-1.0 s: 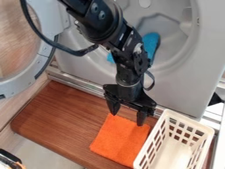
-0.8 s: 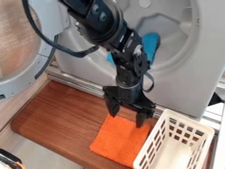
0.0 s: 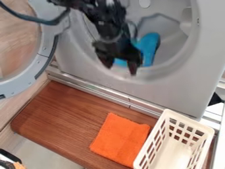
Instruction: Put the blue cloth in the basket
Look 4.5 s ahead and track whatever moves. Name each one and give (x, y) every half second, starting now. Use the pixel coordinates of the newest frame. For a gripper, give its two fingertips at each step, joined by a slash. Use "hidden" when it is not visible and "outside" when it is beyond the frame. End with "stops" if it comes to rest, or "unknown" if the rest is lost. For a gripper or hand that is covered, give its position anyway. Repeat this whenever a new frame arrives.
blue cloth: (135, 51) (135, 51) (135, 52) (137, 53) (134, 64) (148, 106) (164, 133) (170, 149) (167, 153) (165, 157)
black robot gripper: (109, 68)/(133, 75) (113, 52)/(136, 57) (118, 57)/(140, 62) (122, 60)/(139, 64) (121, 70)/(130, 73) (134, 111)/(143, 115) (150, 136)/(159, 143) (156, 148)/(171, 159) (145, 141)/(168, 154) (134, 134)/(162, 148)

